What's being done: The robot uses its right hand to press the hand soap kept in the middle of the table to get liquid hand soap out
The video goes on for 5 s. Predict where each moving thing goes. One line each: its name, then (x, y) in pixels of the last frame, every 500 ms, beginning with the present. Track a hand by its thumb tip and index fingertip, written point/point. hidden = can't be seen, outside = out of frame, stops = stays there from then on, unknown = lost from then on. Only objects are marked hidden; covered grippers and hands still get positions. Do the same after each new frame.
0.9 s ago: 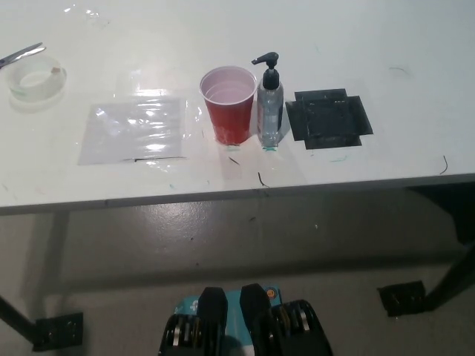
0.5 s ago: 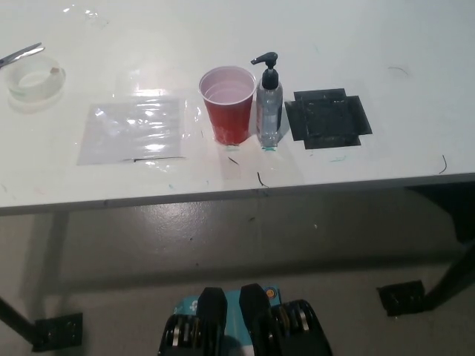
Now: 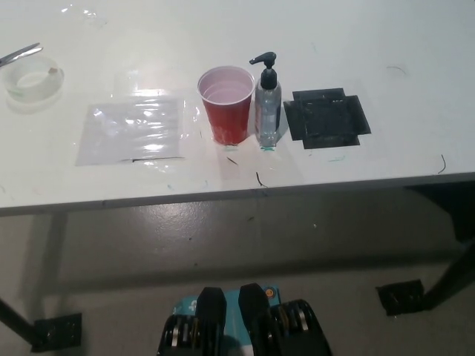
black five-fingered robot hand: outside outside (257, 7)/(245, 0) (261, 34)/(240, 0) (254, 81)/(231, 10) (252, 117)/(228, 26) (259, 127)/(229, 44) (260, 133)/(222, 58) (266, 135)/(224, 62) (266, 140)/(226, 65) (255, 136)/(222, 61)

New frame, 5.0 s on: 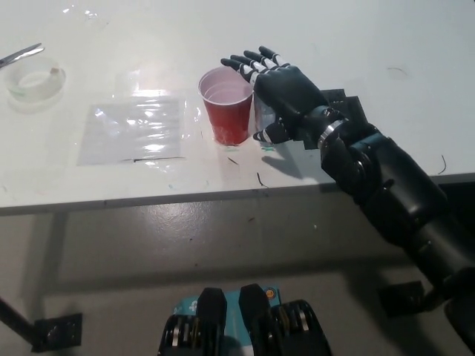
black five-fingered robot hand: (255, 136)/(222, 61) (259, 136)/(222, 63) (266, 144)/(228, 70) (257, 139)/(223, 66) (252, 137)/(220, 63) (254, 138)/(221, 65) (253, 130)/(216, 55) (231, 92)/(192, 12) (251, 64)/(218, 0) (348, 74)/(348, 0) (419, 138)/(443, 57)

